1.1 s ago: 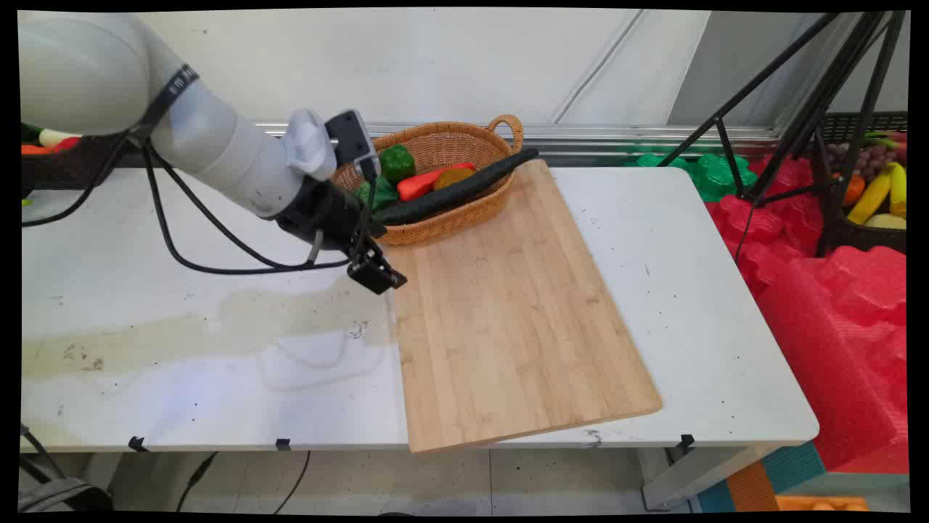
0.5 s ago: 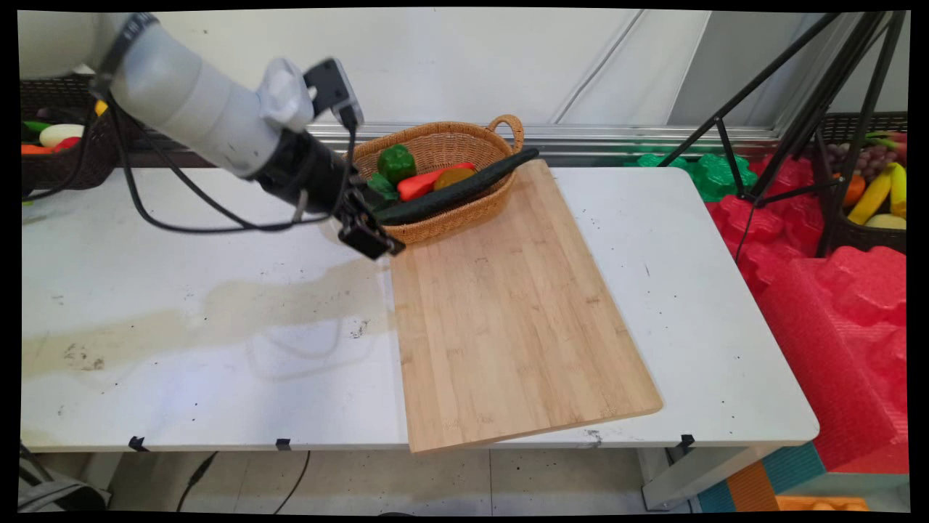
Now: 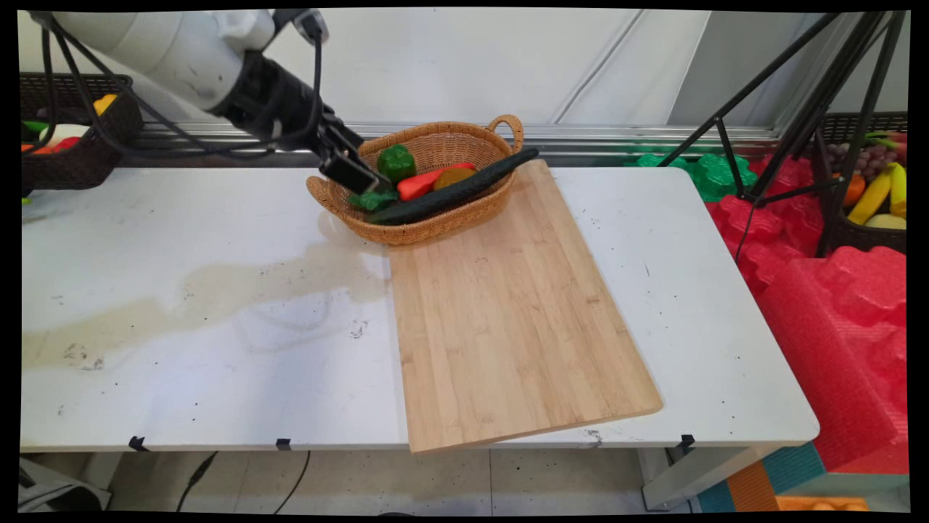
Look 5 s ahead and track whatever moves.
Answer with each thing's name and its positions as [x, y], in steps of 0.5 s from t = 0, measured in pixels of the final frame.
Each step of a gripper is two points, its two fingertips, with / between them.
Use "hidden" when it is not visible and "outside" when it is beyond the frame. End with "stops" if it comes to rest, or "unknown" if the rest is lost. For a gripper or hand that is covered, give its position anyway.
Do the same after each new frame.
long dark green cucumber: [453, 193] [453, 193] [453, 193] [453, 193] [453, 193] [453, 193] [452, 193] [451, 192] [456, 169] [478, 146] [505, 124]
black robot gripper: [363, 190]/[386, 185] [356, 149]/[371, 144] [372, 146]/[387, 143] [400, 167]/[414, 164] [415, 187]/[427, 181] [421, 204]/[428, 191] [424, 213]/[428, 197] [425, 212]/[428, 195] [429, 192]/[434, 174] [444, 173]/[451, 156] [462, 154]/[473, 140]

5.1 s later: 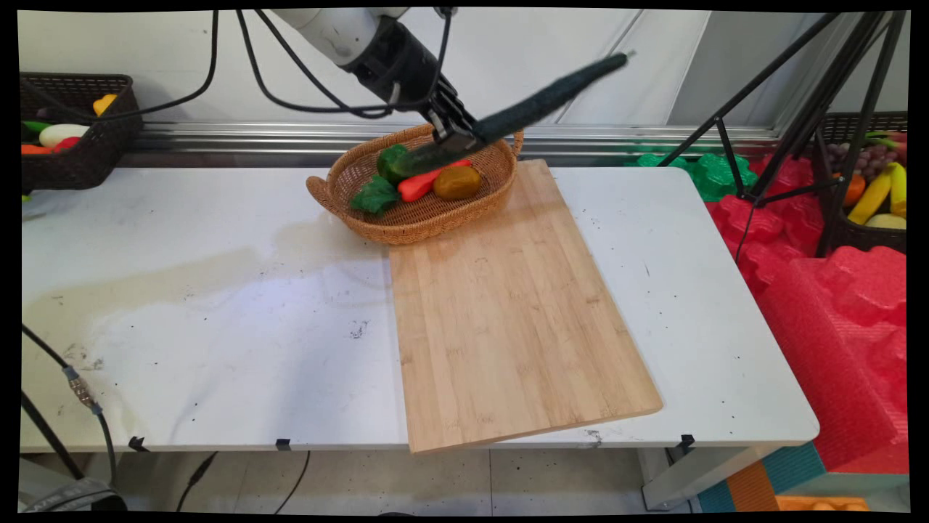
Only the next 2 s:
long dark green cucumber: [512, 118] [522, 166] [525, 218] [518, 243] [512, 264]
black robot gripper: [467, 150]/[479, 135] [479, 195]/[491, 178] [485, 241]/[495, 225] [482, 262]/[489, 245] [479, 280]/[483, 263]

